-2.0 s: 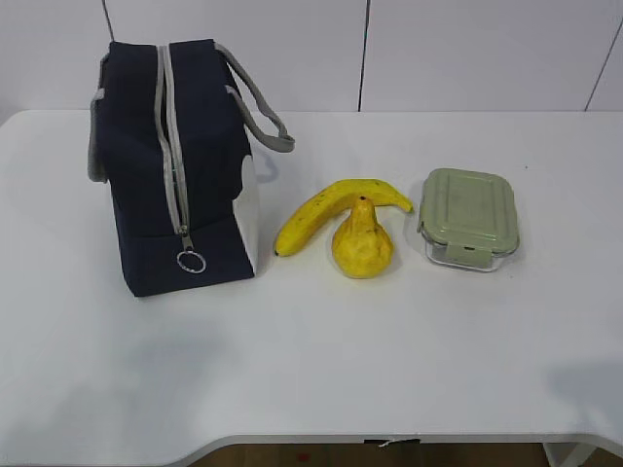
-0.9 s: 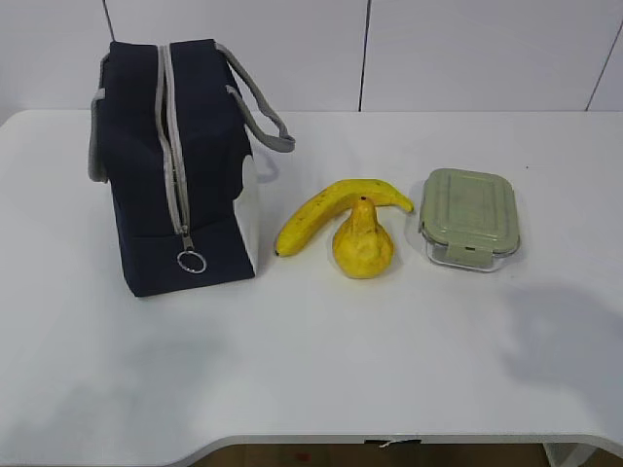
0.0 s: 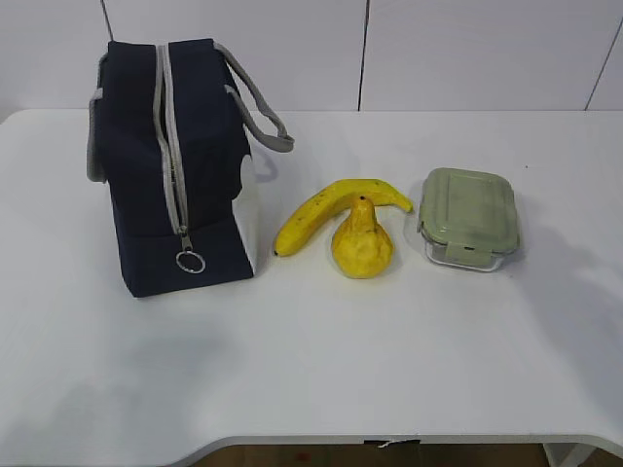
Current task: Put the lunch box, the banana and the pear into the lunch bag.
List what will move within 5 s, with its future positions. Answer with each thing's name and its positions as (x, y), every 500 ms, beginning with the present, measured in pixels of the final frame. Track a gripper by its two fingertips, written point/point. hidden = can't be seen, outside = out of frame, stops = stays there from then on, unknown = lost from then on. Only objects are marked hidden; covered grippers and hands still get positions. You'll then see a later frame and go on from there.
green-lidded lunch box: (469, 218) (469, 218) (469, 218) (469, 218) (469, 218) (469, 218) (469, 218) (467, 218) (457, 217) (457, 221) (457, 225)
robot's right gripper: outside (540, 127)/(594, 151) (497, 161)/(547, 181) (531, 177)/(578, 198) (521, 185)/(558, 211) (501, 190)/(532, 213) (491, 203)/(520, 226) (487, 206)/(511, 228) (479, 207)/(497, 227) stops

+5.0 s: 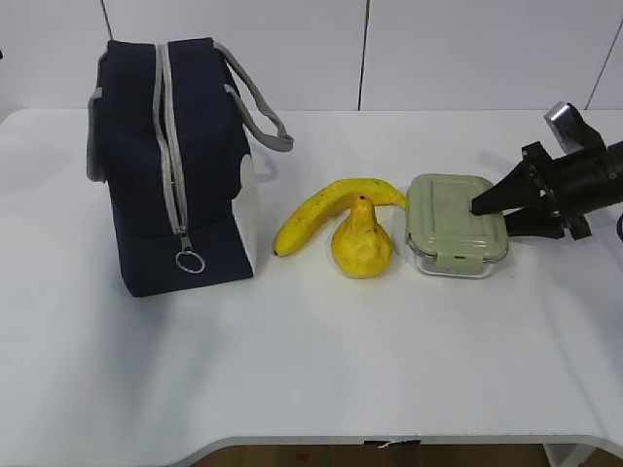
navy lunch bag: (179, 167) (179, 167) (180, 167) (180, 166) (181, 165) (171, 162) (162, 159) (171, 154) (173, 155) (188, 154) (183, 154)
green-lidded lunch box: (457, 225) (468, 176) (472, 159) (474, 150) (476, 141) (428, 105) (380, 68) (299, 35) (265, 71) (236, 125) (207, 150)
robot's left gripper: outside outside/(1, 46) (20, 58)/(49, 34) (87, 68)/(114, 46) (131, 88)/(140, 82) (133, 78)/(134, 78) (126, 68)/(126, 68) (144, 51)/(144, 51) (164, 52)/(164, 52) (182, 40)/(182, 40) (189, 32)/(189, 32)
robot's right gripper: (477, 209)/(492, 228) (487, 163)/(503, 180) (495, 131)/(512, 151) (497, 124)/(514, 144) (497, 124)/(514, 144) (474, 105)/(493, 125) (414, 56)/(434, 79) outside/(347, 15) (274, 26)/(301, 54) (249, 101)/(279, 120) (209, 116)/(239, 133)

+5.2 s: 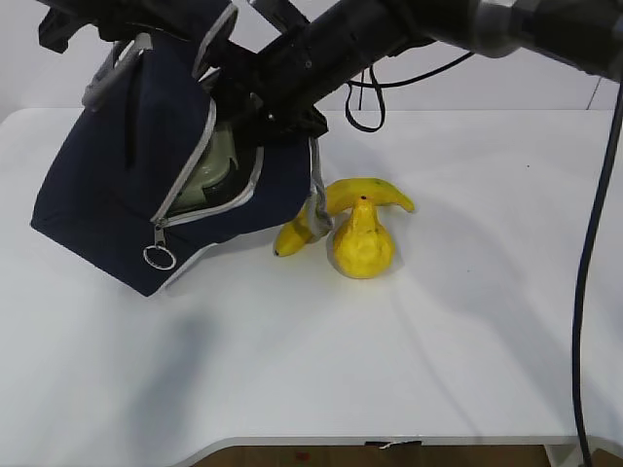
navy lunch bag: (175, 155) (174, 153) (178, 149) (194, 152) (203, 159) (177, 162) (161, 163) (158, 163) (160, 163) stops
green-lidded lunch box: (195, 158) (185, 151) hidden hidden (215, 206) (184, 207) hidden hidden hidden (164, 212) (164, 212)
robot's left gripper: (190, 33)/(190, 33) (193, 30)/(193, 30) (197, 25)/(197, 25) (180, 33)/(180, 33) (158, 43)/(158, 43) (128, 58)/(128, 58) (99, 63)/(99, 63) (100, 63)/(100, 63) (103, 62)/(103, 62) (109, 58)/(109, 58) (109, 56)/(109, 56)
robot's right gripper: (200, 122)/(229, 139) (187, 109)/(215, 126) (172, 106)/(202, 121) (174, 110)/(208, 124) (197, 107)/(230, 117) (316, 13)/(351, 14) (364, 88)/(398, 85) (384, 136)/(407, 121) (392, 155)/(402, 130) (378, 190)/(383, 162) (370, 199)/(374, 170)

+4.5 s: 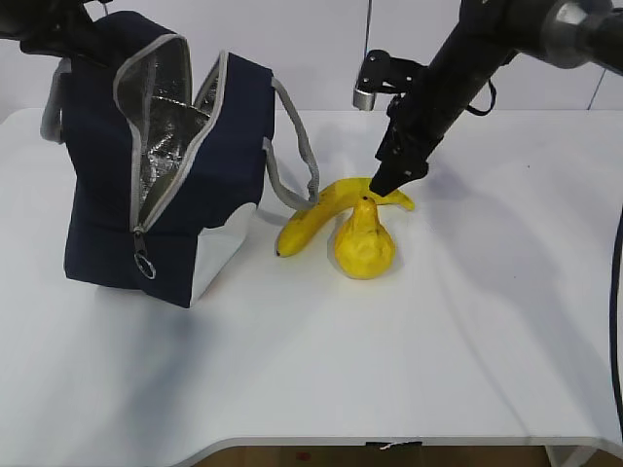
navy lunch bag: (163, 162) (164, 162) (165, 162) (165, 162) (165, 161) (166, 161) (169, 161) (171, 161) (173, 160) (175, 159) (180, 158)
green-lidded lunch box: (164, 212) (164, 212) (165, 212) (166, 211) (166, 211) (167, 211) (170, 211) (173, 210) (176, 209) (179, 208) (186, 206)
yellow banana: (337, 206) (339, 206) (335, 204) (328, 200) (331, 199) (381, 163) (398, 101) (408, 45) (411, 12) (408, 4) (393, 1)
robot's left gripper: (109, 58)/(109, 58) (109, 57)/(109, 57) (109, 56)/(109, 56) (109, 54)/(109, 54) (109, 54)/(109, 54) (110, 53)/(110, 53) (114, 51)/(114, 51) (118, 49)/(118, 49) (120, 48)/(120, 48) (122, 47)/(122, 47) (124, 40)/(124, 40)
robot's right gripper: (379, 189)/(384, 161) (370, 199)/(375, 170) (364, 203)/(368, 175) (364, 201)/(366, 185) (370, 200)/(371, 184) (419, 173)/(423, 158) (459, 116)/(466, 104) (433, 75)/(443, 74) (420, 32)/(429, 43) (417, 33)/(428, 50) outside/(407, 12)

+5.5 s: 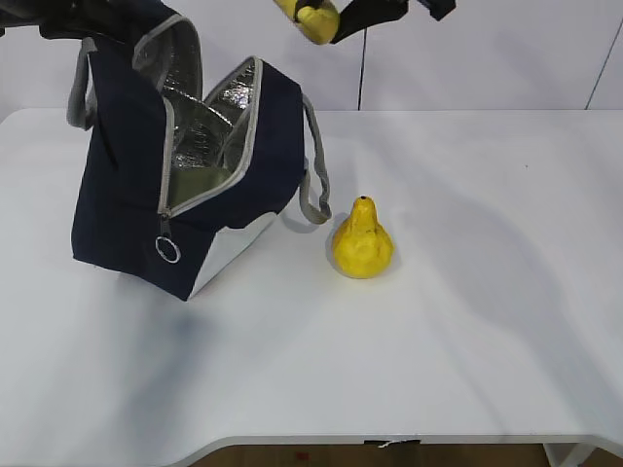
yellow banana: (300, 6) (253, 74) (260, 81) (260, 91) (249, 90) (225, 97) (204, 99) (201, 99) (204, 120) (200, 187) (199, 189)
robot's left gripper: (125, 33)/(125, 33) (126, 32)/(126, 32) (130, 33)/(130, 33) (137, 36)/(137, 36) (140, 35)/(140, 35) (140, 35)/(140, 35) (141, 38)/(141, 38) stops
robot's right gripper: (300, 19)/(328, 37) (285, 115)/(315, 127) (297, 116)/(328, 127) (293, 127)/(323, 139) (268, 123)/(298, 142) (238, 115)/(266, 136) (202, 118)/(229, 139) (216, 141)/(244, 157) (213, 140)/(249, 158) (206, 139)/(254, 159) (255, 70)/(306, 75)

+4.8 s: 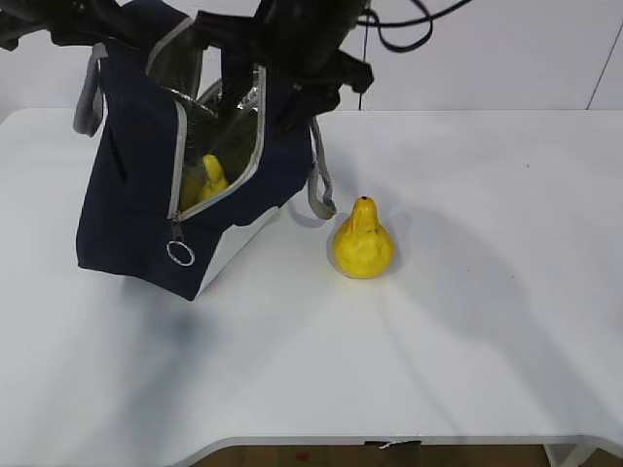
yellow pear: (362, 242) (362, 242) (362, 242) (362, 242) (362, 242) (362, 242) (362, 242) (362, 242) (360, 242) (371, 233) (365, 98)
robot's right gripper: (232, 113)/(283, 125) (292, 49)/(342, 44) (346, 110)/(394, 94) (378, 192)/(420, 169) (381, 194)/(422, 171) (356, 185)/(391, 169) (351, 208)/(384, 194) (344, 225)/(373, 213) (349, 225)/(367, 217) (361, 216)/(379, 208) (367, 78)/(387, 70)

